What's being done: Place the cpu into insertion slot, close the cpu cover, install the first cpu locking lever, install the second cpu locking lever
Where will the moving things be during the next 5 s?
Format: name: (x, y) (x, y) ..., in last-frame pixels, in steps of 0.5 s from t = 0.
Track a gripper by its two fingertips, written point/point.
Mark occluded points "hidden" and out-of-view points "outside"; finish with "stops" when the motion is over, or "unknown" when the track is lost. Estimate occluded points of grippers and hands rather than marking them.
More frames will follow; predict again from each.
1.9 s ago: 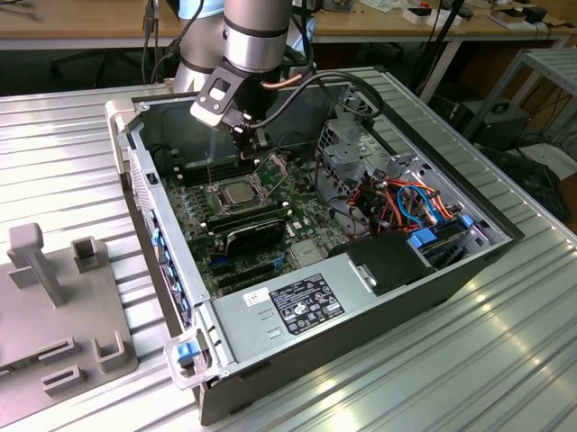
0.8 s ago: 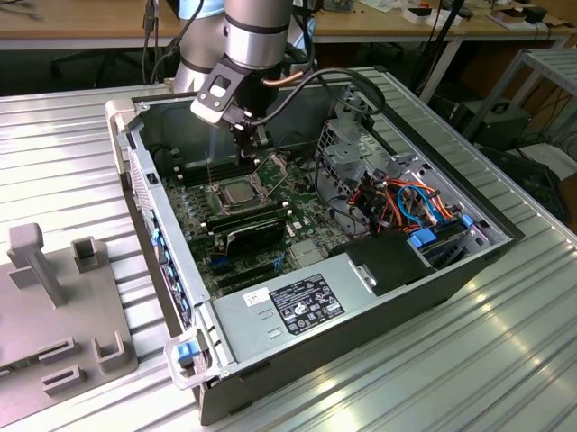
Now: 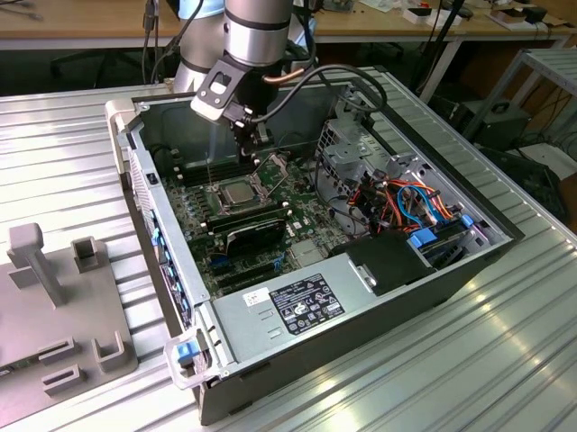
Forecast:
gripper: (244, 161)/(244, 161) (244, 160)/(244, 160) (245, 159)/(244, 159) (245, 158)/(244, 158) (245, 158)/(244, 158) (246, 158)/(246, 158) (252, 157)/(251, 157) (261, 155)/(261, 155) (271, 153)/(271, 153) stops

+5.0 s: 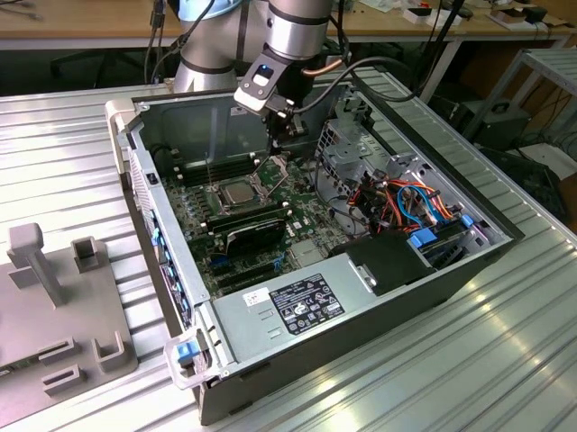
gripper: (274, 153)/(274, 152) (276, 152)/(275, 152) (277, 152)/(277, 152) (280, 151)/(279, 151) (282, 151)/(281, 151) (283, 151)/(283, 150) (284, 151)/(283, 150) (284, 151)/(283, 150) (284, 151)/(283, 150) (292, 158)/(292, 158) (291, 161)/(290, 161)

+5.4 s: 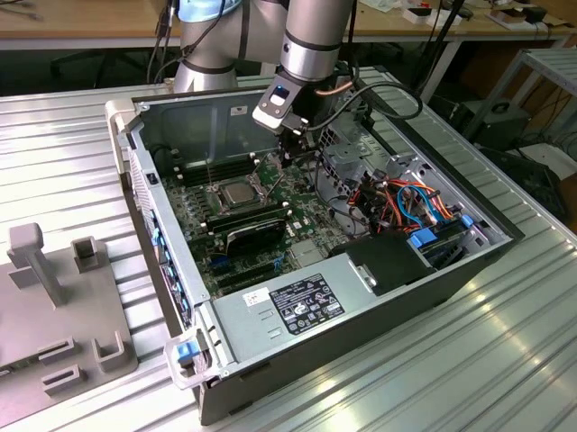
metal CPU socket cover: (267, 175) (264, 175) (262, 175) (260, 175) (256, 177) (251, 181) (246, 185) (241, 189) stops
gripper: (286, 163)/(286, 162) (283, 163)/(283, 163) (278, 165)/(278, 164) (272, 166)/(272, 166) (266, 168)/(266, 167) (263, 168)/(263, 168) stops

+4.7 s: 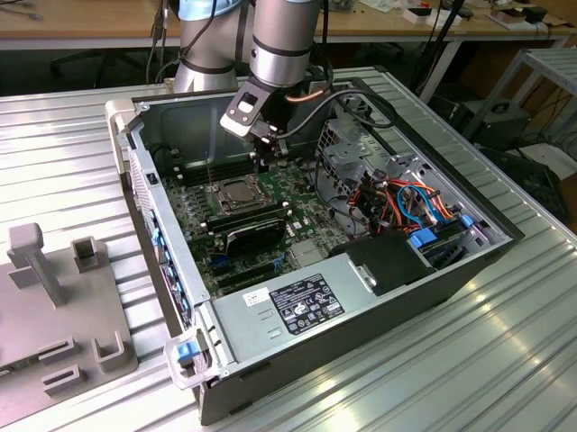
gripper: (262, 169)/(262, 169) (260, 170)/(260, 169) (255, 171)/(255, 170) (249, 172)/(249, 172) (244, 173)/(244, 173) (244, 173)/(243, 173) (244, 173)/(243, 173) (244, 173)/(243, 172) (245, 168)/(245, 167) stops

